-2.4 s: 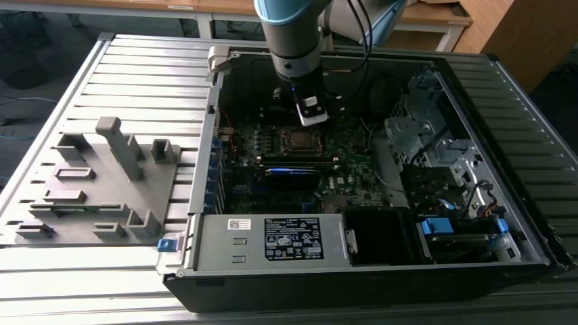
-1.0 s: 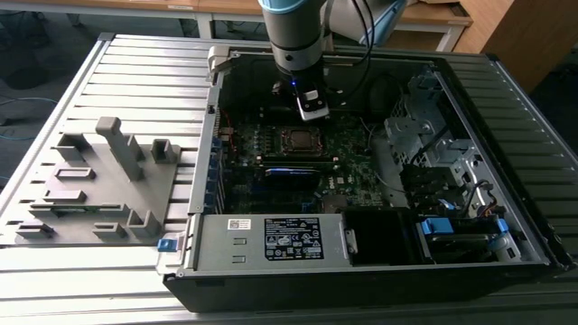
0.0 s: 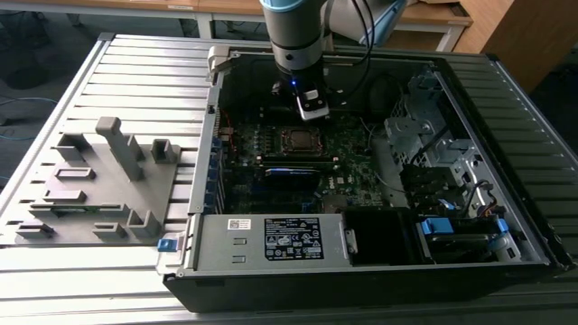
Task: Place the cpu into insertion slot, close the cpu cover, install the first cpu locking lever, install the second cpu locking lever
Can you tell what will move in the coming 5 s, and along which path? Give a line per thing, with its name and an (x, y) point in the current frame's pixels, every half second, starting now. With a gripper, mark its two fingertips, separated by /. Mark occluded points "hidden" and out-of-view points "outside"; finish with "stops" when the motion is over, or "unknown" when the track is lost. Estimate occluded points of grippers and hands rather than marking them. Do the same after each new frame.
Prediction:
gripper: (310, 120)/(310, 120) (311, 119)/(310, 119) (311, 124)/(311, 124) (312, 127)/(311, 127) (312, 127)/(311, 127) (306, 129)/(305, 129) stops

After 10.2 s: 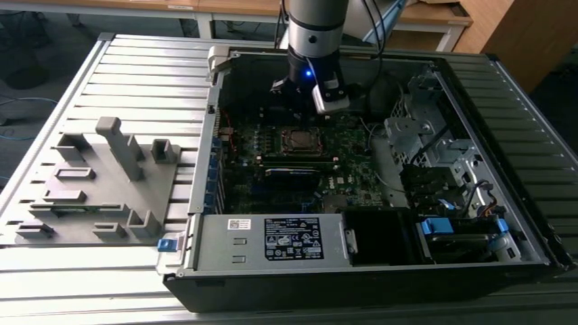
gripper: (307, 128)/(307, 127) (307, 127)/(307, 127) (307, 128)/(307, 128) (308, 130)/(307, 130) (308, 133)/(308, 132) (308, 135)/(308, 135) (309, 137)/(308, 137) (309, 139)/(309, 139) (310, 142)/(309, 141) stops

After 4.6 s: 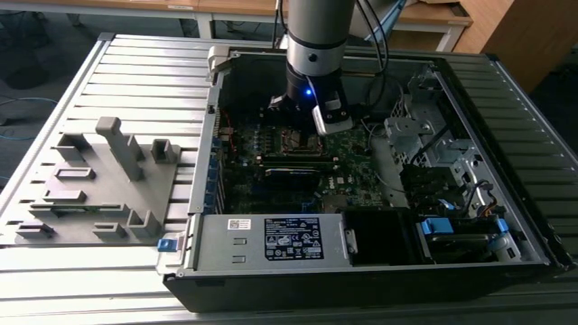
metal cpu locking lever: (318, 143) (316, 143) (315, 143) (314, 143) (313, 144) (312, 144) (312, 144) (311, 145) (308, 146) stops
gripper: (309, 143)/(309, 143) (305, 144)/(305, 144) (304, 146)/(304, 145) (304, 146)/(303, 146) (302, 146)/(301, 146) (301, 146)/(301, 146) (301, 146)/(301, 146) (299, 147)/(299, 147) (297, 149)/(297, 149) stops

